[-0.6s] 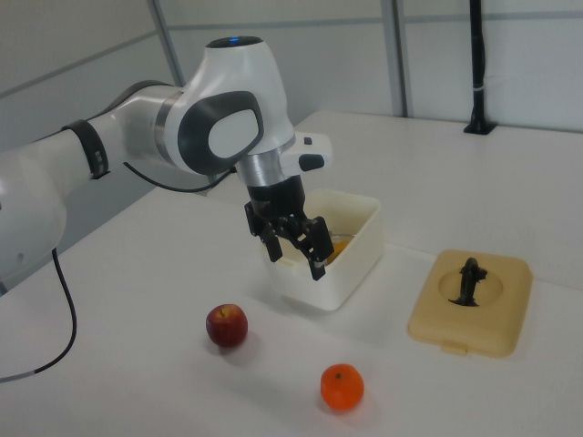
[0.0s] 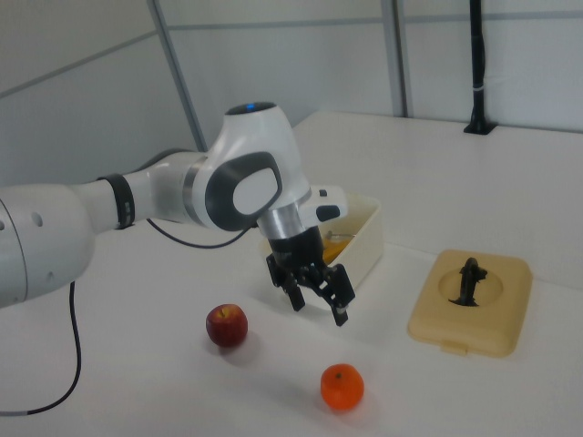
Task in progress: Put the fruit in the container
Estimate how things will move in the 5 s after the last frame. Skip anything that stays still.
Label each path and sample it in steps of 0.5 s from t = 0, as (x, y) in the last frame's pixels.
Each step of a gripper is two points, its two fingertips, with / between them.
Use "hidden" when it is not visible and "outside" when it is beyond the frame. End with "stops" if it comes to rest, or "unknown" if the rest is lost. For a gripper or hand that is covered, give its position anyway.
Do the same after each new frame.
orange: (342, 387) (342, 387) (342, 387) (345, 363) (342, 332) (316, 271) (304, 244) (310, 259) (316, 275) stops
gripper: (342, 321)/(302, 308) (347, 361)/(308, 351) (354, 383)/(317, 374) (354, 389)/(324, 381) (358, 334)/(330, 320) (317, 265)/(297, 245) (313, 248)/(300, 226) (308, 244)/(292, 218) (250, 268)/(226, 251) (222, 306)/(198, 294) (233, 323)/(207, 313)

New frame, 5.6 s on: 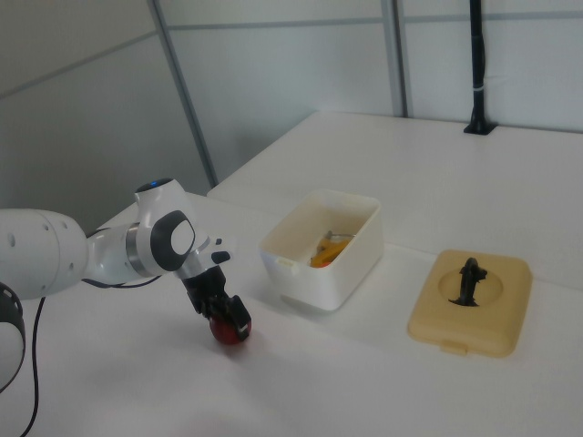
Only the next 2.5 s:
red apple: (230, 324) (261, 296) (292, 267) (317, 243) (323, 235) (328, 227)
gripper: (244, 337)/(221, 329) (250, 272)/(228, 259) (297, 249)/(280, 227) (308, 251)/(292, 227) (304, 278)/(278, 261) (311, 285)/(273, 272)

